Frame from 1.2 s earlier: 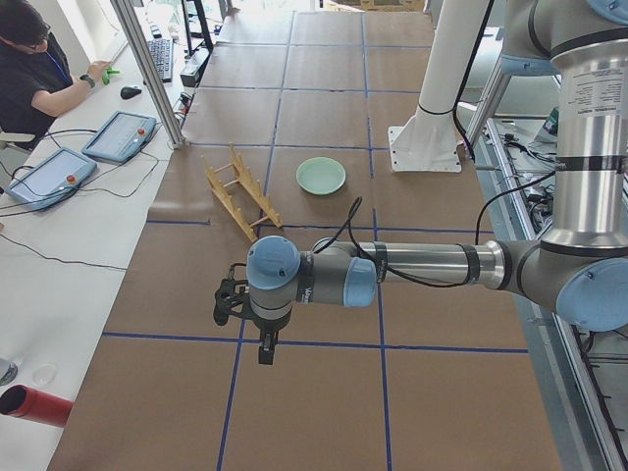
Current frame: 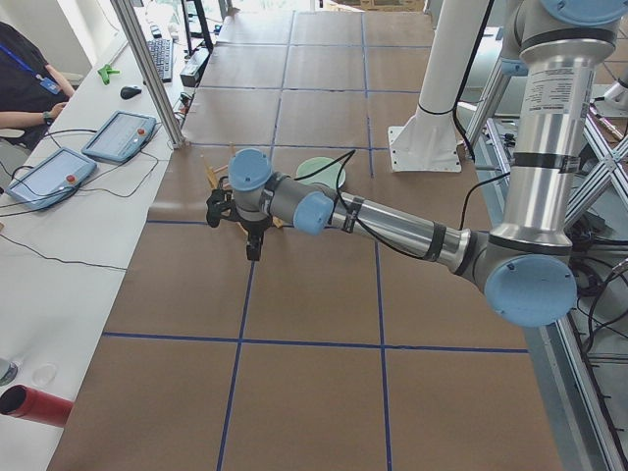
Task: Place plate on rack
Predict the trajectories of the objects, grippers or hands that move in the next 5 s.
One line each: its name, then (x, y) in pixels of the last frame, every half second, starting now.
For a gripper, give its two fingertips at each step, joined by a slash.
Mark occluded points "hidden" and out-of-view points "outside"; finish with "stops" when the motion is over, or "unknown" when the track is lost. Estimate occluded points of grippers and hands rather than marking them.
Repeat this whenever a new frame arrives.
pale green plate: (321, 176) (321, 176) (321, 176) (321, 176) (321, 176) (320, 171) (319, 161) (300, 140) (268, 111) (237, 91) (218, 121)
robot's left gripper: (257, 258)/(262, 227) (262, 176)/(260, 152) (286, 146)/(279, 129) (308, 156)/(300, 144) (312, 163)/(307, 155) (314, 166)/(310, 160) (313, 155)/(313, 155) (300, 110)/(299, 109) (263, 56)/(263, 56) (236, 62)/(236, 61) (213, 95)/(213, 94)

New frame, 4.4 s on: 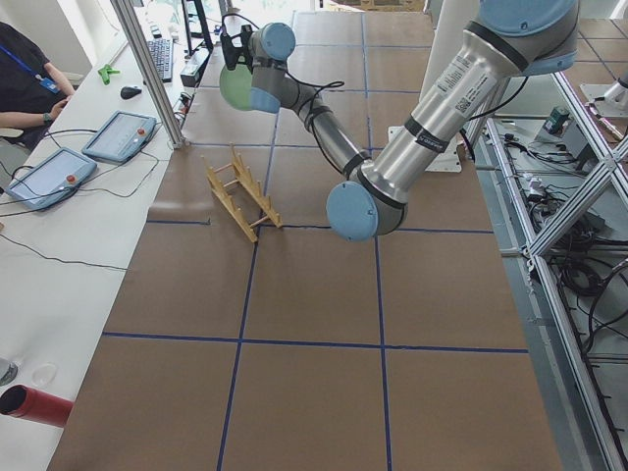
pale green plate: (239, 86) (221, 117) (209, 138) (209, 145) (211, 149) (215, 152) (218, 154) stops
robot's left gripper: (240, 58)/(240, 58) (215, 91)/(215, 90) (208, 111)/(208, 110) (205, 118)/(205, 118) (211, 125)/(211, 124) (215, 136)/(213, 127) (225, 153)/(218, 126) (241, 197)/(240, 171) (237, 273)/(250, 246) (251, 326)/(263, 293) (260, 338)/(270, 304)

